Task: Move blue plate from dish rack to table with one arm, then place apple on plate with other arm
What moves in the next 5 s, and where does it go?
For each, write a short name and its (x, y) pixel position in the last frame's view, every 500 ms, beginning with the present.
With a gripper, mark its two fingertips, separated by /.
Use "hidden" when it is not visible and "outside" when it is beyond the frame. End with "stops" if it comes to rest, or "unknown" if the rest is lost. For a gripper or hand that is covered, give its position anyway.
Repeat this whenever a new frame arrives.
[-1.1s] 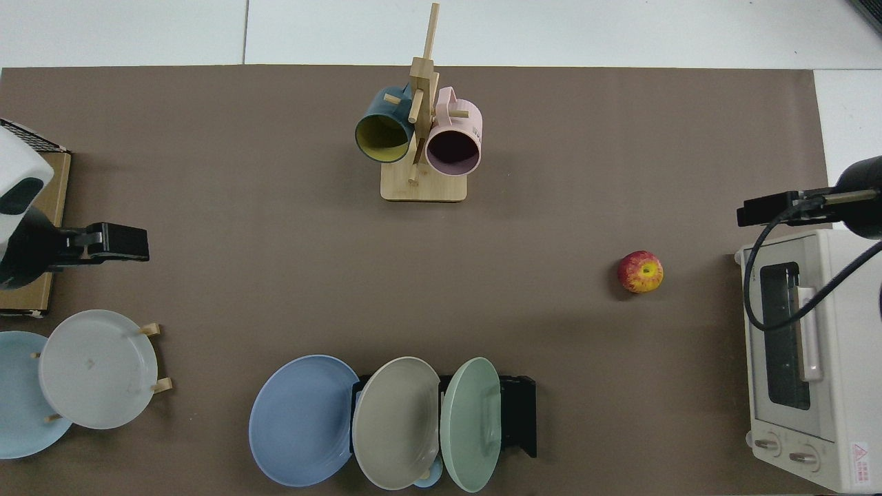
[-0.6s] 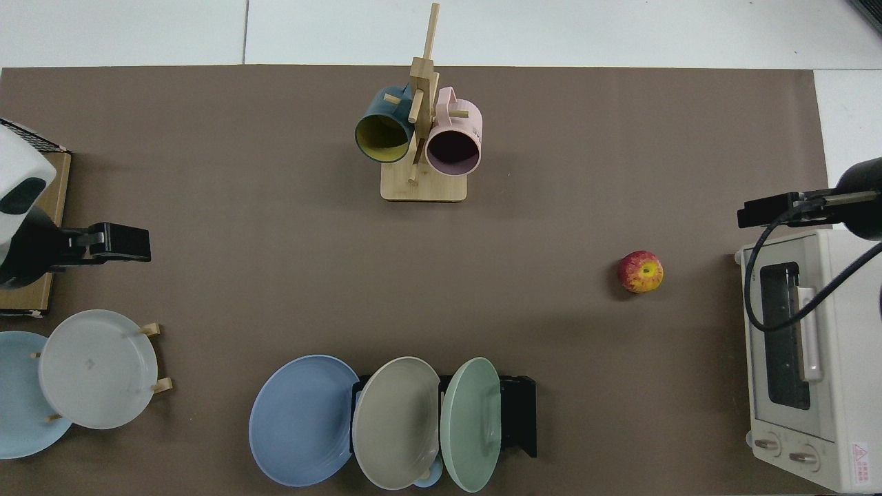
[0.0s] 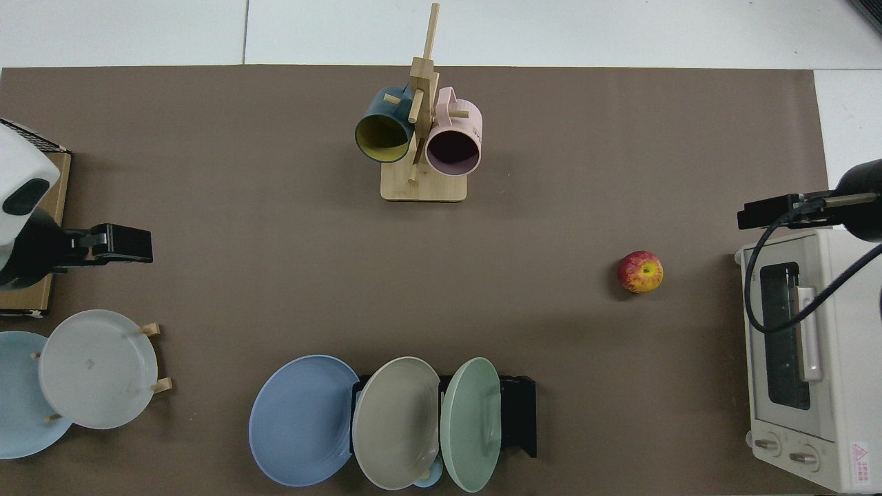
blue plate: (305, 420) (305, 420) (305, 420) (305, 420) (305, 420) (297, 410) (304, 361) (359, 275) (409, 283) (426, 295) (428, 298)
red-yellow apple: (639, 271) (639, 271) (639, 271) (639, 271) (639, 271) (639, 271) (640, 270) (642, 267) (676, 254) (702, 252) (712, 254)
robot's left gripper: (148, 257)/(68, 267) (216, 304)/(137, 309) (278, 376)/(209, 386) (287, 399)/(225, 406) (268, 407)/(246, 410) (260, 418)/(255, 419) (210, 382)/(205, 383) (289, 280)/(285, 282) (365, 301)/(362, 302) (382, 311)/(379, 312) (375, 294)/(347, 304)
robot's right gripper: (814, 219)/(745, 223) (805, 232)/(737, 236) (754, 245)/(693, 250) (693, 260)/(641, 265) (677, 262)/(628, 266) (662, 265)/(614, 270) (655, 267)/(612, 271) (651, 264)/(616, 268) (681, 245)/(642, 249) (721, 248)/(676, 253) (723, 248)/(678, 253)

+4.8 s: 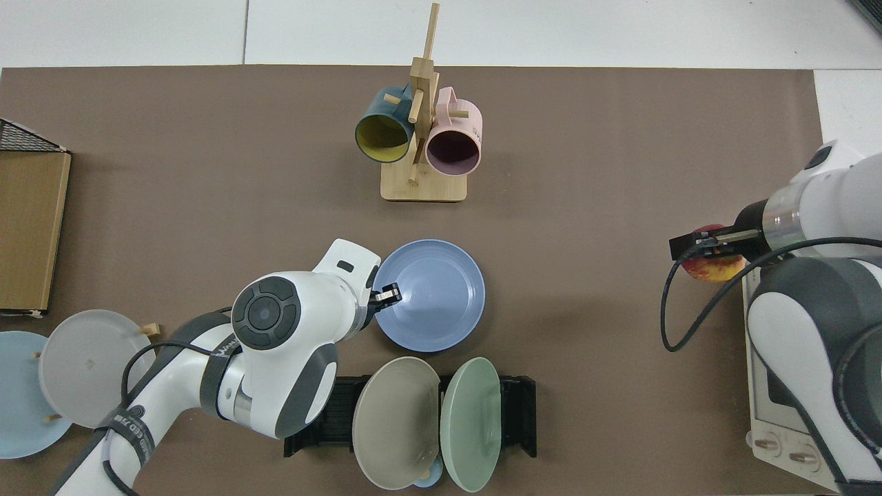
red-yellow apple: (714, 254) (705, 256) (606, 272) (478, 293) hidden hidden hidden (425, 304) stops
robot's left gripper: (385, 303)/(373, 308) (345, 277)/(292, 292) (239, 267)/(169, 277) (146, 282)/(66, 290) stops
robot's right gripper: (723, 248)/(678, 253) (719, 249)/(674, 254) (625, 269)/(579, 268) (499, 301)/(456, 293) (449, 306)/(411, 296) (439, 305)/(403, 296) (452, 302)/(407, 289) (472, 275)/(417, 262) (586, 241)/(525, 241) (732, 220)/(672, 231) (772, 227)/(709, 237)

